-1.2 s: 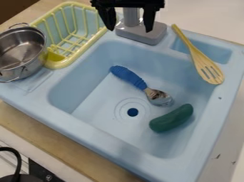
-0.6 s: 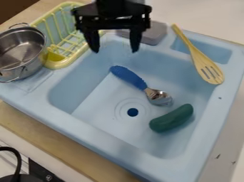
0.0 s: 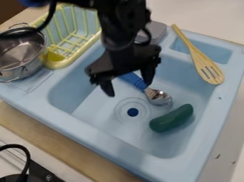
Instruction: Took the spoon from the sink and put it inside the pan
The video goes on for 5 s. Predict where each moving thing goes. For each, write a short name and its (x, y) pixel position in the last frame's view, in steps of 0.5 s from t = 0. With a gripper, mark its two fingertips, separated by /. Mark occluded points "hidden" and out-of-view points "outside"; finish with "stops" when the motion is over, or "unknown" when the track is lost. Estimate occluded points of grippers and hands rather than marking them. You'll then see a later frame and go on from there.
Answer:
blue-handled metal spoon: (141, 86) (141, 86) (141, 86) (141, 86) (141, 86) (141, 86) (142, 87) (142, 87) (137, 85) (124, 76) (101, 62)
black robot gripper: (112, 96)/(148, 85) (109, 97)/(142, 81) (112, 93)/(143, 79) (115, 92)/(148, 83) (116, 92)/(149, 86) (114, 90)/(147, 83) (116, 87)/(148, 83) (123, 90)/(146, 87) (125, 88)/(140, 86) (116, 78)/(127, 76) (92, 65)/(104, 63)

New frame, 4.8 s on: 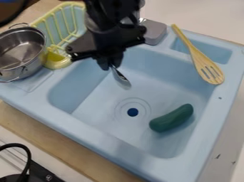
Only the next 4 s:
blue-handled metal spoon: (113, 66) (82, 54) (51, 42) (19, 30) (14, 31) (15, 36) (13, 42) (8, 50) (8, 51)
black robot gripper: (105, 70)/(116, 67) (73, 58)/(84, 56) (41, 47)/(53, 44) (9, 35)/(21, 32) (4, 37)/(16, 34) (5, 42)/(17, 39) (4, 44)/(22, 39) (1, 40)/(33, 33) (3, 39)/(42, 31)

